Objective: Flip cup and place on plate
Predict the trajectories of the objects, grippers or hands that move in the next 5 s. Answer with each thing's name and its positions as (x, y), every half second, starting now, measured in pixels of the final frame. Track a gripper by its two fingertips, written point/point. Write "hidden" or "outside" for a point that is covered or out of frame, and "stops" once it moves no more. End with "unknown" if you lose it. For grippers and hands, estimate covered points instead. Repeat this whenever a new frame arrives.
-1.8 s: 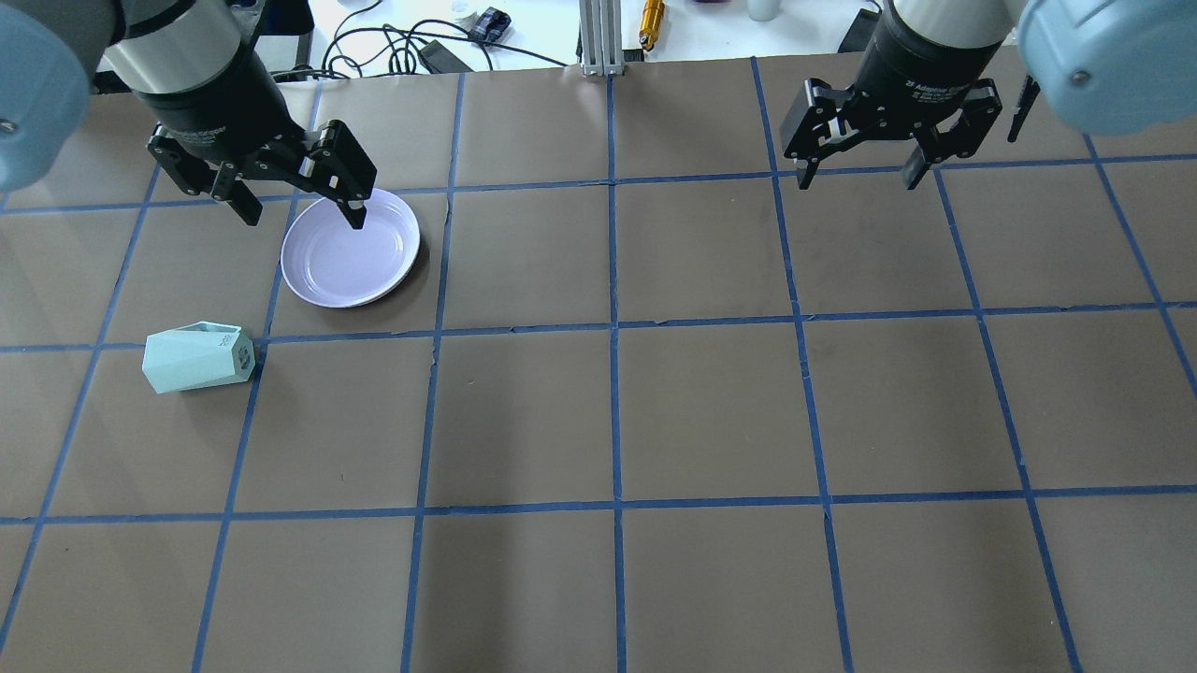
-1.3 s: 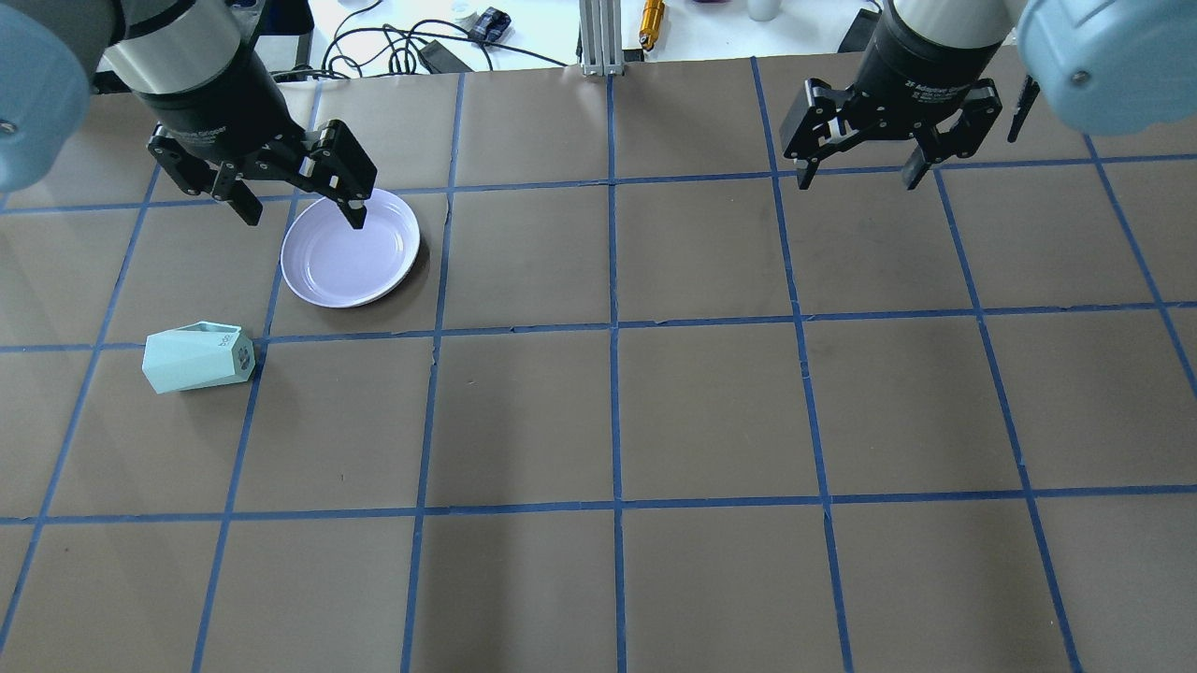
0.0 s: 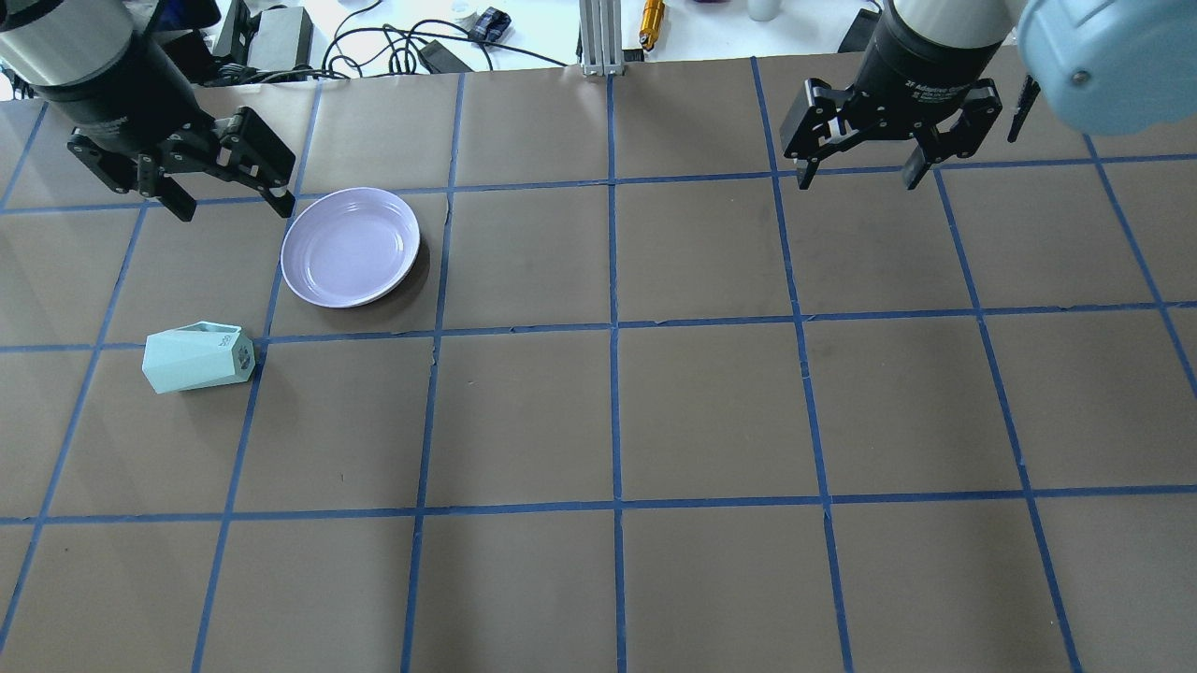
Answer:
robot's left gripper: (199, 215)/(290, 212) (136, 229)/(219, 221) (91, 249)/(159, 240) (70, 273)/(121, 262) (76, 290)/(113, 275) (98, 316)/(123, 292) (129, 343)/(144, 318) (144, 363)/(149, 334) (167, 367)/(165, 337) (184, 360)/(180, 337) (187, 351)/(186, 344)

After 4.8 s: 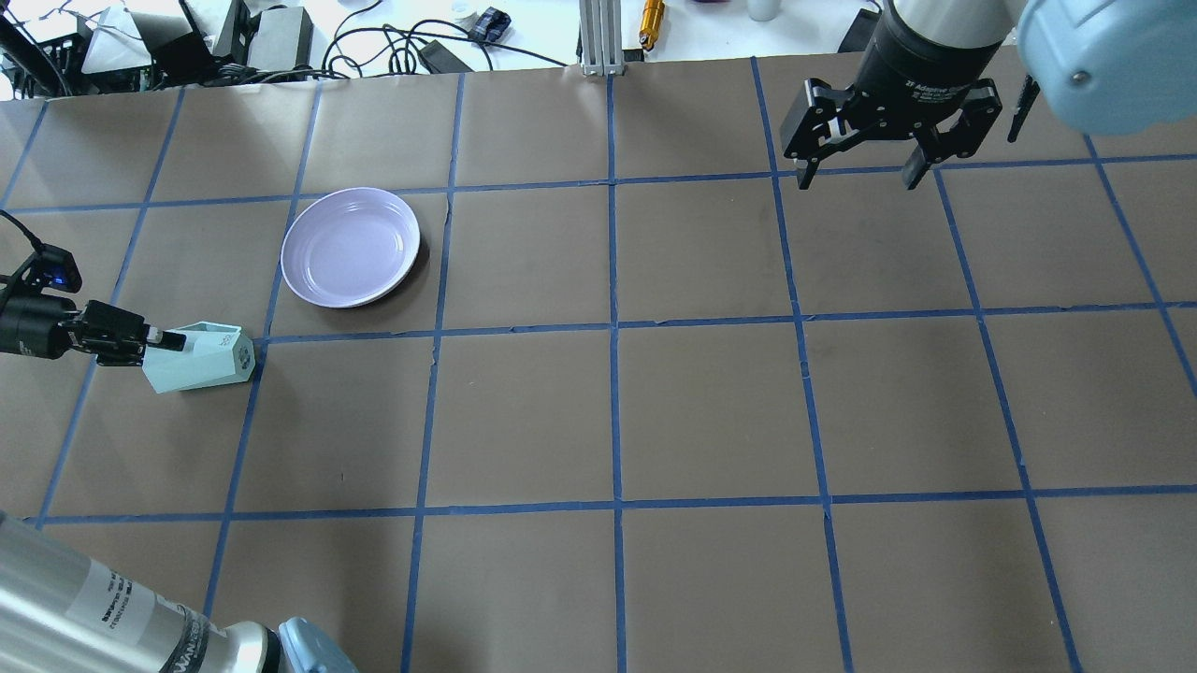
mint green hexagonal cup: (196, 357) (185, 340) (174, 322) (162, 301) (151, 262) (168, 230) (212, 206) (261, 193) (289, 212) (307, 219) (324, 224)
robot's left gripper: (186, 356)/(183, 339) (185, 348)/(185, 345) (177, 326)/(177, 323) (161, 291)/(162, 288) (148, 252)/(151, 249) (170, 212)/(174, 210) (232, 191)/(238, 190) (283, 182)/(289, 182) (316, 206)/(322, 206) (329, 216)/(335, 218) (344, 224)/(349, 227)

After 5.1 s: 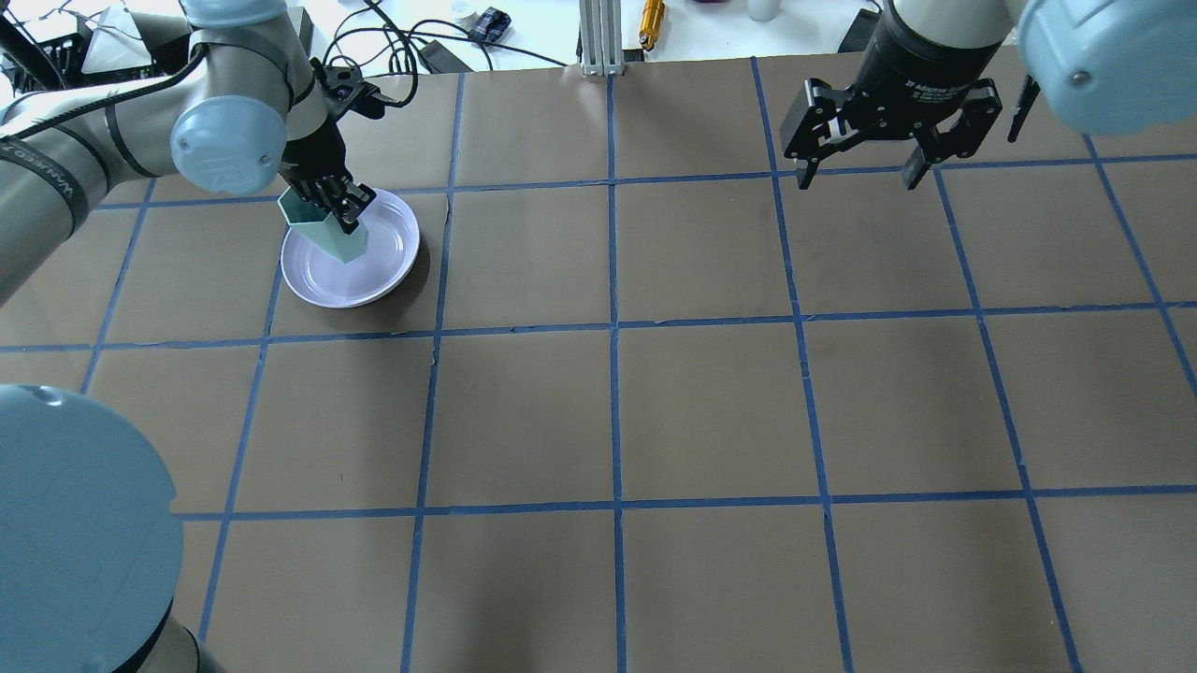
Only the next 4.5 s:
robot's left gripper: (345, 225)/(351, 228) (353, 233)/(358, 236) (357, 239)/(361, 242) (348, 233)/(372, 245) (324, 208)/(377, 235) (304, 193)/(364, 220) (297, 197)/(371, 218) (282, 206)/(372, 212) (268, 242)/(367, 230) (287, 249)/(390, 236)

